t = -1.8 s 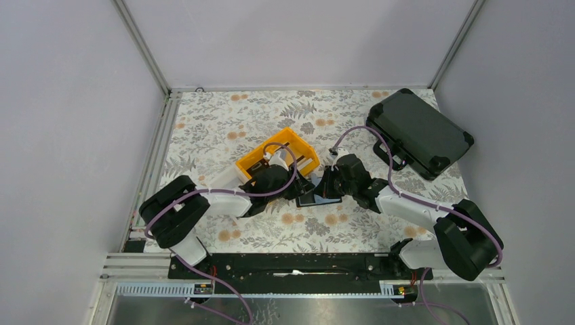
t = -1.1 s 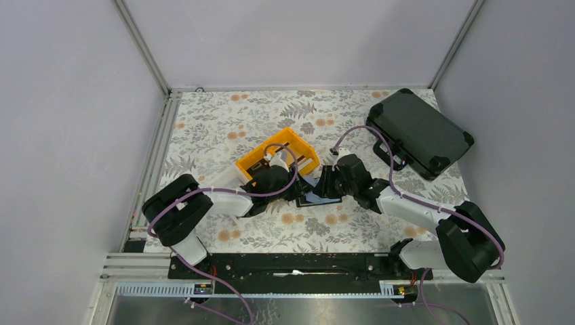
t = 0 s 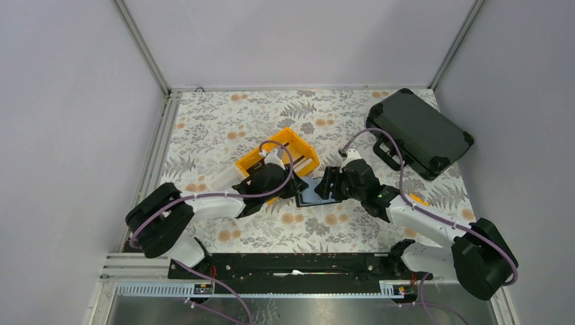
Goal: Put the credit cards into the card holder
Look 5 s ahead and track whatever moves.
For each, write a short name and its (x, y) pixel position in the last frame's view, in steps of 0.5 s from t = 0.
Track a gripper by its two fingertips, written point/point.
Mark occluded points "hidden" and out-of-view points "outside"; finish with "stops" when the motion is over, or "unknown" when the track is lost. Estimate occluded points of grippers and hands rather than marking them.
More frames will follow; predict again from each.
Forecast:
robot's left gripper: (302, 186)/(307, 184) (279, 168)/(298, 166) (299, 146)/(318, 152) (296, 155)/(314, 162) (298, 160)/(315, 167) (300, 165)/(317, 174) (301, 165)/(318, 174) (302, 165)/(319, 174) (304, 160)/(321, 169) (301, 161)/(320, 172) (301, 166)/(319, 176)
robot's right gripper: (315, 189)/(329, 188) (314, 184)/(329, 182) (327, 167)/(345, 168) (335, 171)/(352, 173) stops

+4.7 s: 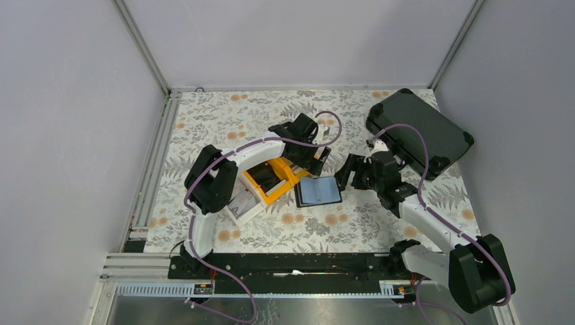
orange two-compartment bin: (278, 165) (279, 166) (280, 167) (280, 168) (281, 168) (282, 170) (284, 172) stops
robot's left gripper: (300, 163)/(319, 174) (302, 167)/(321, 178) (305, 168)/(321, 176) (302, 165)/(320, 175) (302, 170)/(319, 180) (305, 172)/(321, 180) stops

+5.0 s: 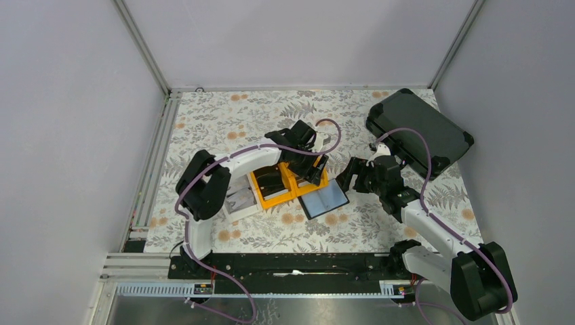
robot's left gripper: (305, 176)/(318, 184) (306, 180)/(318, 188) (306, 181)/(317, 189) (308, 182)/(316, 187) (308, 183)/(311, 186) (309, 184)/(309, 185) stops

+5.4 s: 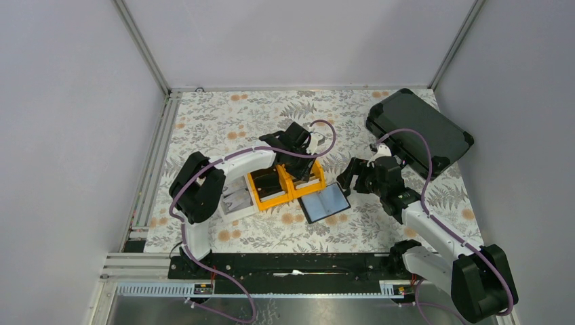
robot's left gripper: (304, 178)/(308, 180) (305, 178)/(309, 181) (305, 179)/(309, 181) (305, 180)/(309, 182) (304, 180)/(308, 182) (303, 178)/(306, 180) (303, 177)/(306, 179) (303, 175)/(306, 177) (302, 173)/(304, 174) (300, 170)/(301, 171) (298, 167)/(298, 167)

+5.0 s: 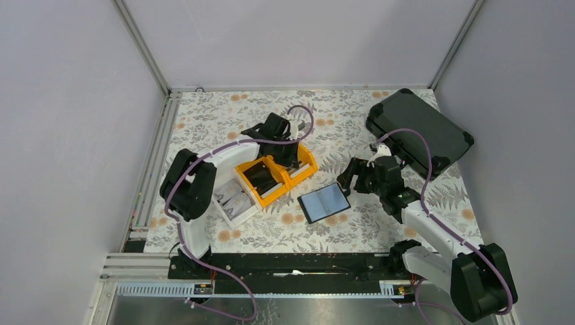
white bin with cards: (231, 198) (231, 198) (231, 198) (231, 198) (230, 191) (228, 181) stops
robot's left gripper: (298, 167)/(298, 167) (288, 155)/(293, 156) (234, 167)/(257, 162) (237, 181)/(255, 175) (242, 174)/(250, 172) stops
robot's right gripper: (338, 177)/(356, 179) (330, 176)/(346, 175) (285, 192)/(293, 174) (271, 205)/(273, 183) (263, 200)/(263, 179) (262, 203)/(263, 183) (261, 202)/(262, 189) (259, 200)/(260, 190) stops

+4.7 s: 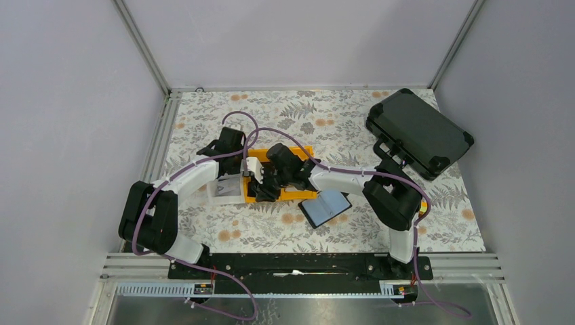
robot's right gripper: (256, 200)/(257, 195) (256, 197)/(257, 190) (258, 195)/(259, 190) (259, 197)/(260, 187) (256, 198)/(259, 182) (256, 196)/(260, 177) (256, 200)/(259, 183) (257, 201)/(259, 189) stops

